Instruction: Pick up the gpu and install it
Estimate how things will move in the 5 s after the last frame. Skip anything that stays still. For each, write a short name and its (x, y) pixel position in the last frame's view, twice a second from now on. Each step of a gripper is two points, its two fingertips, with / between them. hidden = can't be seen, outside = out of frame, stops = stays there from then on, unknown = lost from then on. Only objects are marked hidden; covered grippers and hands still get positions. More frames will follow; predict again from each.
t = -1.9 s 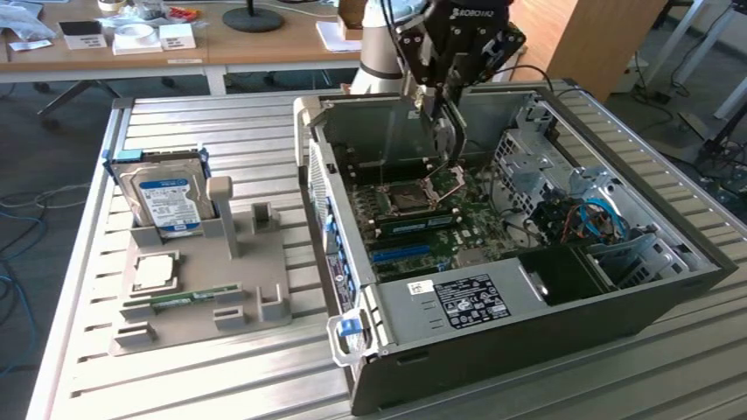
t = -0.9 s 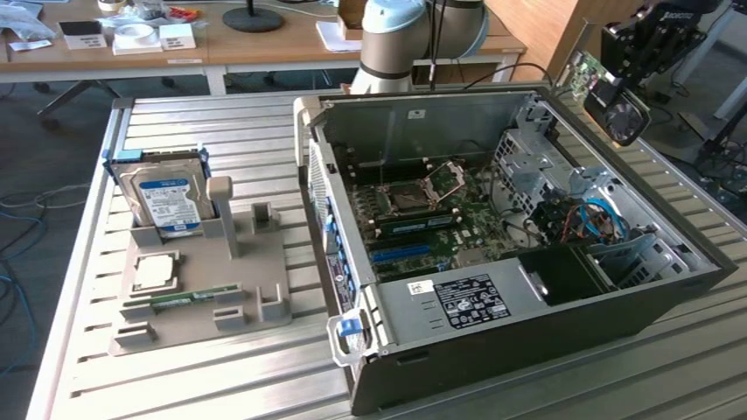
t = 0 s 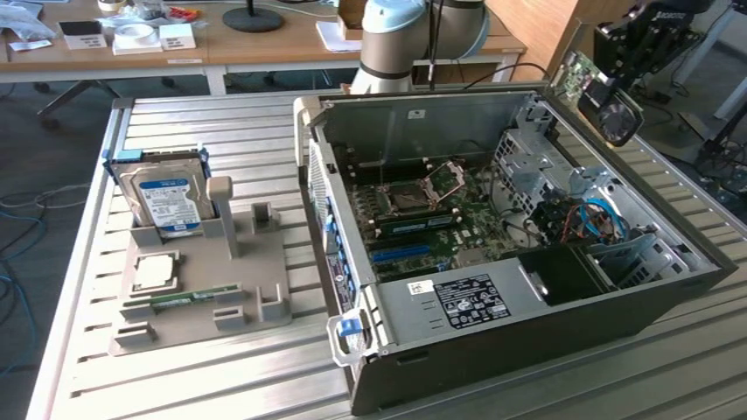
graphics card: (598, 99) (585, 100) (572, 103) (563, 103) (554, 104) (549, 104) stops
gripper: (611, 97)/(600, 98) (597, 98)/(587, 99) (583, 99)/(572, 100) (573, 100)/(562, 101) (563, 101)/(551, 102) (559, 102)/(548, 102) stops

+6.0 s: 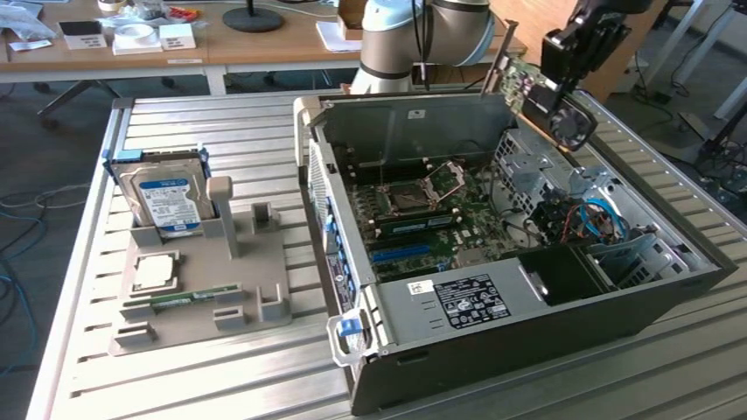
graphics card: (544, 102) (542, 102) (541, 102) (539, 103) (538, 103) (536, 103) (534, 104) (533, 104) stops

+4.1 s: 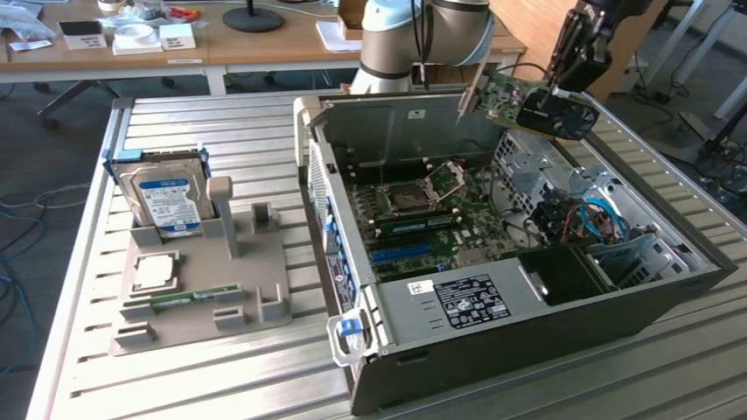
graphics card: (531, 105) (530, 106) (529, 107) (529, 109) (529, 110) (529, 111) (529, 112) (529, 113) (527, 114) (525, 114) (520, 115)

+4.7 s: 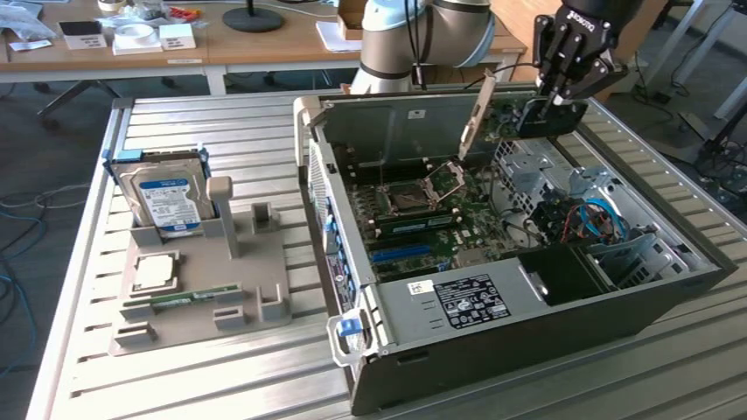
graphics card: (525, 114) (517, 116) (509, 118) (501, 119) (499, 120) (496, 120) (494, 121) stops
gripper: (537, 109)/(544, 117) (529, 110)/(536, 118) (519, 111)/(526, 119) (512, 111)/(519, 120) (507, 112)/(514, 120) stops

